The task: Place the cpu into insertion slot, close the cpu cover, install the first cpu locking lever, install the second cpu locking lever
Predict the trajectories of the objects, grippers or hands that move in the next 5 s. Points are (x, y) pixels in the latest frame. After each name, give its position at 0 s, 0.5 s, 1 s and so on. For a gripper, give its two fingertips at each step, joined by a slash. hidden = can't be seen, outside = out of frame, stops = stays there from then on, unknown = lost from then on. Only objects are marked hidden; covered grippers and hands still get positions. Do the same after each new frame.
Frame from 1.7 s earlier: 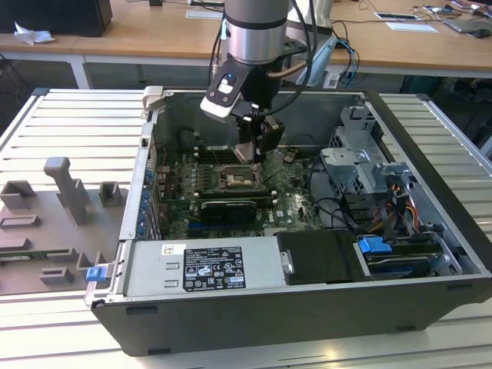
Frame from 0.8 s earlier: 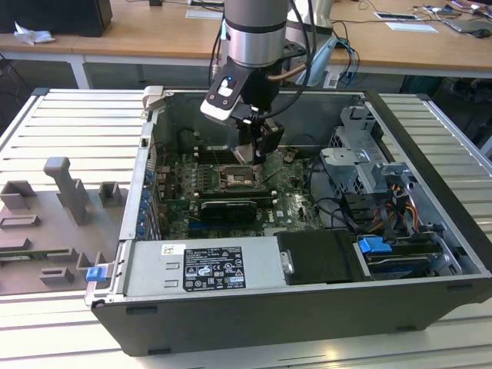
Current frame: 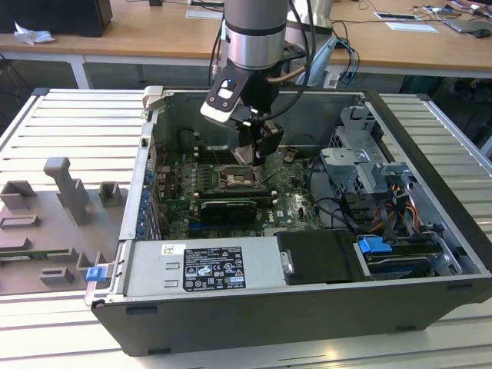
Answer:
square silver cpu: (244, 155) (244, 155) (244, 156) (244, 157) (244, 158) (244, 159) (244, 160) (243, 160) (243, 161) stops
gripper: (258, 165)/(246, 149) (258, 166)/(246, 150) (258, 167)/(246, 151) (257, 167)/(246, 152) (257, 168)/(246, 153) (257, 170)/(246, 154) (257, 171)/(245, 155) (256, 171)/(246, 155) (255, 172)/(246, 156) (253, 174)/(244, 158) (251, 176)/(243, 159)

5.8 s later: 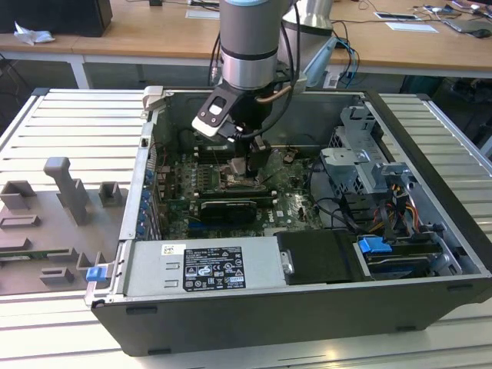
gripper: (251, 177)/(243, 161) (250, 178)/(243, 162) (250, 179)/(244, 163) (249, 180)/(243, 163) (246, 180)/(242, 163) (245, 178)/(241, 161) (244, 177)/(241, 161) (244, 179)/(241, 163) (243, 182)/(240, 166) stops

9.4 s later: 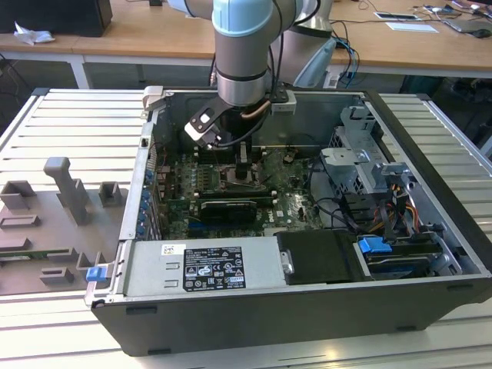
gripper: (242, 179)/(241, 173) (242, 175)/(242, 175) (242, 175)/(242, 174) (242, 174)/(242, 174) (246, 174)/(246, 173) (246, 168)/(246, 168) (248, 157)/(248, 157) (254, 154)/(254, 154) (254, 154)/(254, 153) (261, 154)/(261, 154) (268, 154)/(268, 154)

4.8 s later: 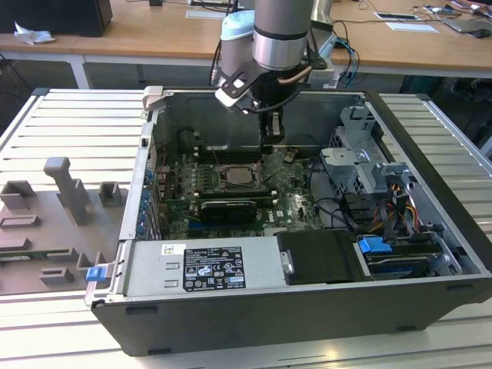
hinged metal cpu cover: (269, 167) (269, 167) (269, 167) (269, 167) (269, 167) (269, 167) (269, 167) (265, 165) (260, 164) (258, 164) (255, 164)
gripper: (266, 154)/(266, 154) (274, 154)/(274, 154) (281, 154)/(281, 154) (285, 154)/(285, 154) (290, 155)/(289, 155) (290, 158)/(290, 157) (288, 159)/(288, 159) (282, 159)/(282, 159) (277, 160)/(277, 160) (273, 162)/(272, 162) (269, 163)/(269, 162)

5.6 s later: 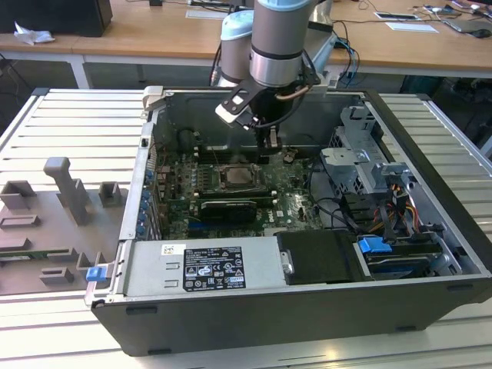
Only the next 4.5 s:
hinged metal cpu cover: (249, 166) (245, 170) (241, 174) stops
gripper: (262, 164)/(262, 163) (257, 166)/(257, 166) (253, 166)/(253, 166) (246, 167)/(246, 166) (244, 167)/(243, 167) (241, 167)/(241, 167) (241, 164)/(241, 164) (241, 158)/(241, 157) (242, 152)/(242, 152) (242, 149)/(242, 149)

